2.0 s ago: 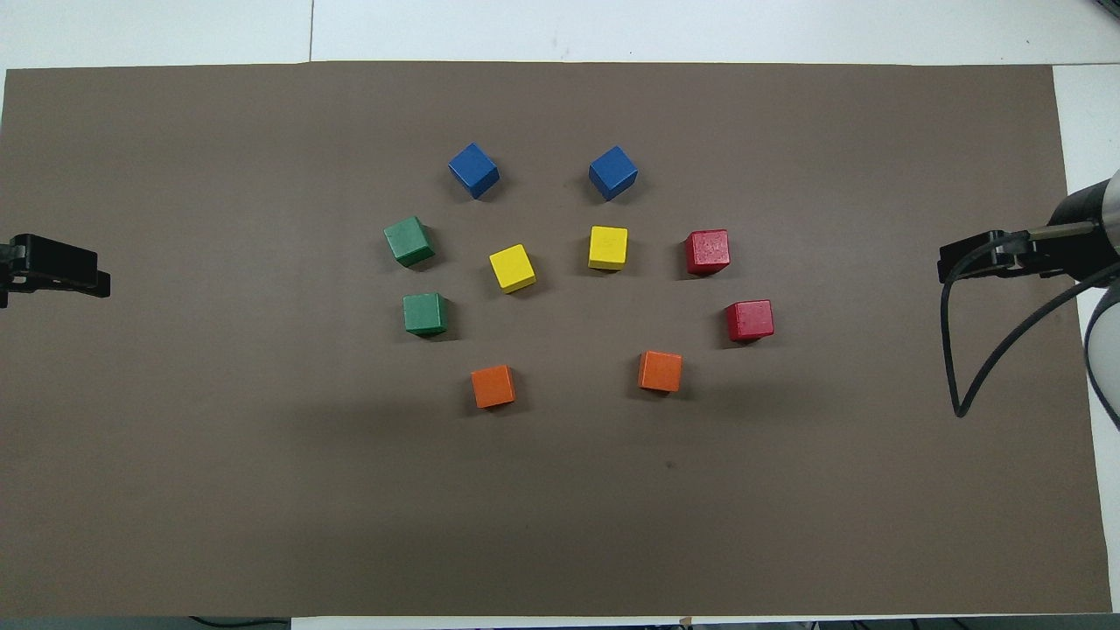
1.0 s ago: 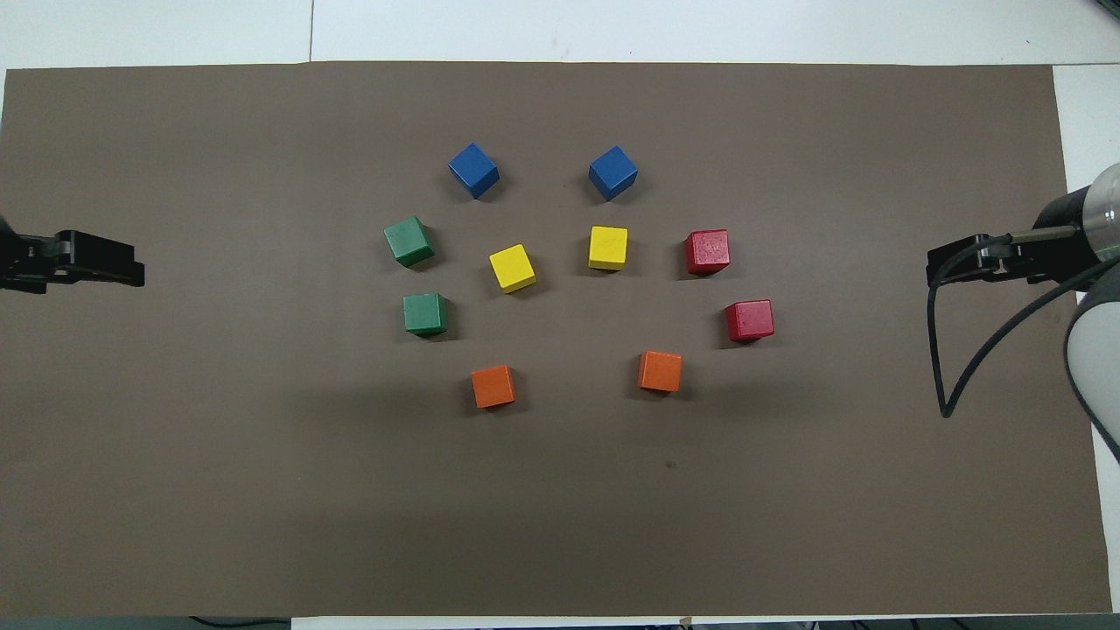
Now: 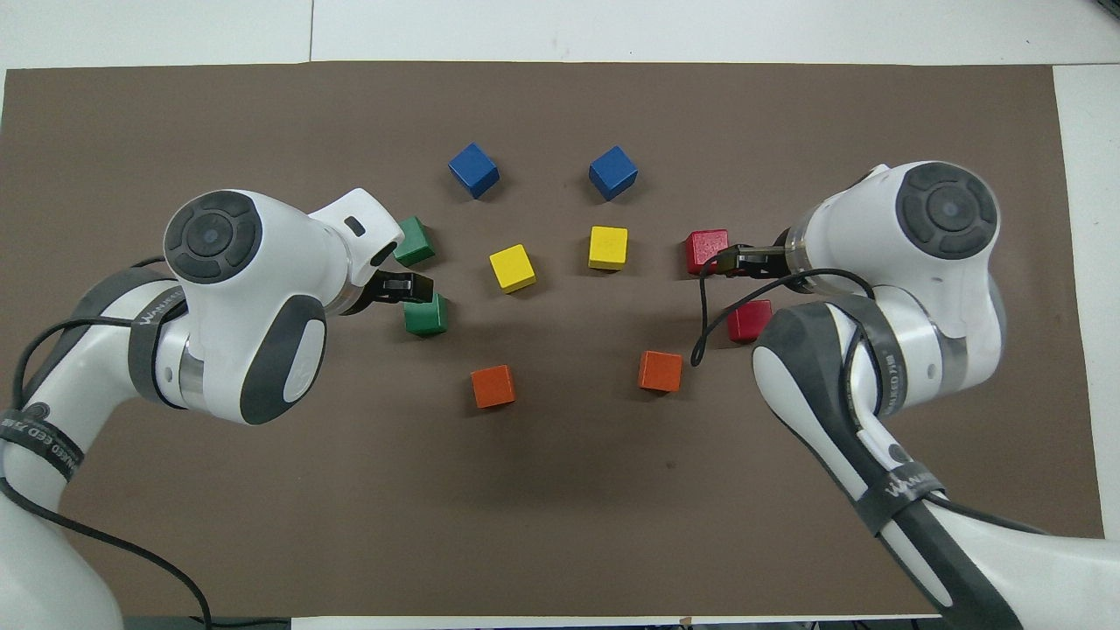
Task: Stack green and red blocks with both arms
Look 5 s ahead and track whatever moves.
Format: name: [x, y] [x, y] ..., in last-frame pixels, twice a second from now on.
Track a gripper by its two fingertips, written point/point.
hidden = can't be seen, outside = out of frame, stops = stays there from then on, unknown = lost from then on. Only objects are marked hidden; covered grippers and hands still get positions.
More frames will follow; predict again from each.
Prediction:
green block: [423, 315] [423, 315] [423, 315] [423, 318] [386, 300] [274, 282] [150, 311] [140, 340] [150, 351] stops
red block: [751, 320] [751, 320] [751, 320] [751, 320] [750, 320] [768, 308] [883, 252] [897, 266] [889, 266] stops
robot's left gripper: [416, 291]/[350, 289] [447, 306]/[385, 302] [452, 311]/[392, 307] [446, 312]/[405, 309] [431, 301]/[397, 300] [284, 273]/[246, 279] [161, 306]/[124, 309] [160, 335]/[124, 338] [170, 345]/[135, 350] [170, 347]/[136, 352] [166, 333]/[105, 341]
robot's right gripper: [798, 272]/[730, 268] [770, 291]/[708, 286] [775, 297]/[713, 295] [782, 307]/[721, 308] [785, 326]/[724, 329] [791, 316]/[755, 318] [908, 264]/[870, 268] [915, 274]/[880, 278] [908, 275]/[873, 279] [915, 271]/[867, 276] [933, 258]/[870, 267]

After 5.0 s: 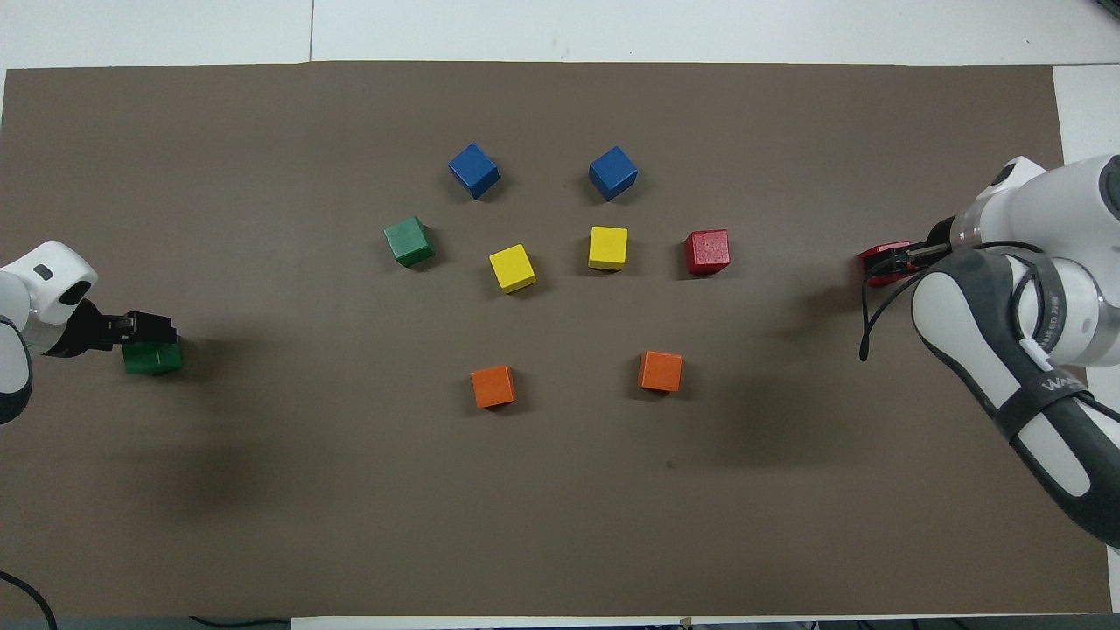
green block: [409, 241] [409, 241] [409, 241] [409, 241] [409, 241] [409, 243] [401, 248] [299, 233] [131, 295] [101, 337] [110, 345]
red block: [707, 252] [707, 252] [707, 252] [707, 252] [707, 252] [707, 252] hidden [966, 233] [963, 239] [921, 251] [908, 250]
robot's left gripper: [167, 334]/[106, 342] [177, 262]/[107, 273] [347, 213]/[283, 241] [399, 192]/[344, 224] [423, 210]/[369, 240] [431, 221]/[383, 249] [419, 233]/[389, 249] [324, 219]/[288, 234] [132, 281]/[89, 289] [124, 325]/[83, 331] [132, 333]/[93, 340]
robot's right gripper: [932, 259]/[870, 268] [881, 213]/[807, 218] [795, 217]/[730, 221] [753, 219]/[691, 221] [740, 225]/[679, 227] [731, 239]/[675, 240] [761, 242]/[726, 245] [976, 225]/[933, 230] [987, 231]/[946, 235] [934, 242]/[896, 245] [923, 244]/[886, 247]

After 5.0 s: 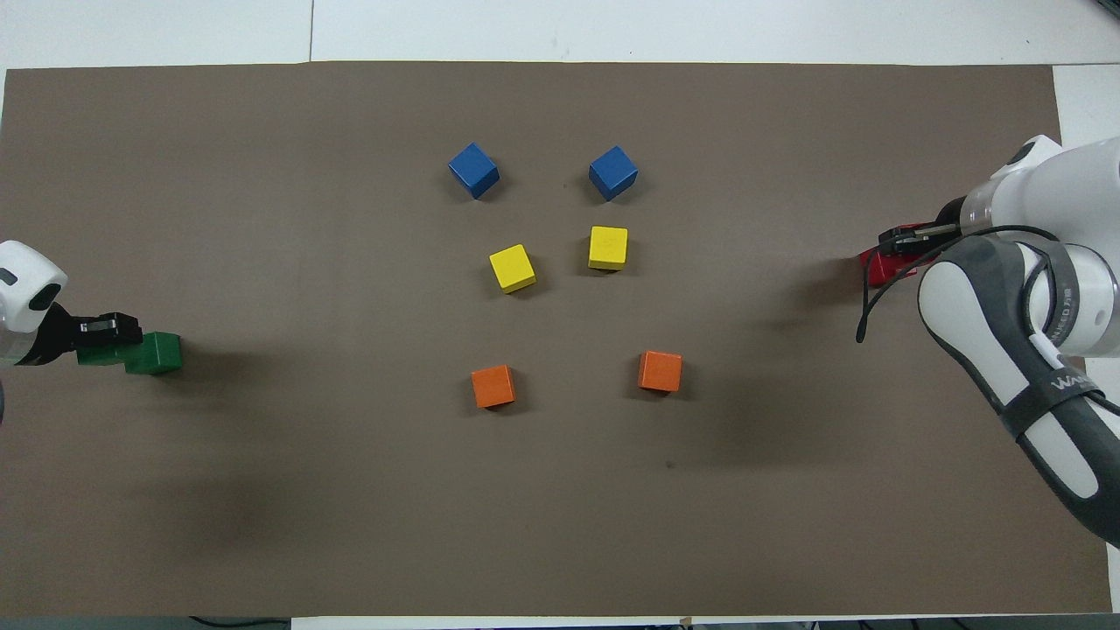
robot's left gripper: [131, 333]/[92, 340] [138, 333]/[100, 339] [143, 336]/[105, 342] [146, 338]/[105, 345] [148, 333]/[82, 343] [54, 288]/outside [52, 275]/outside [51, 288]/outside [98, 285]/[1, 284] stops
robot's right gripper: [924, 243]/[886, 247] [920, 242]/[883, 246] [916, 248]/[880, 251] [920, 251]/[883, 255] [920, 251]/[883, 255] [920, 252]/[883, 256] [923, 252]/[880, 257] [936, 251]/[873, 259] [1000, 235]/[924, 246] [1011, 289]/[915, 302] [999, 277]/[912, 286]

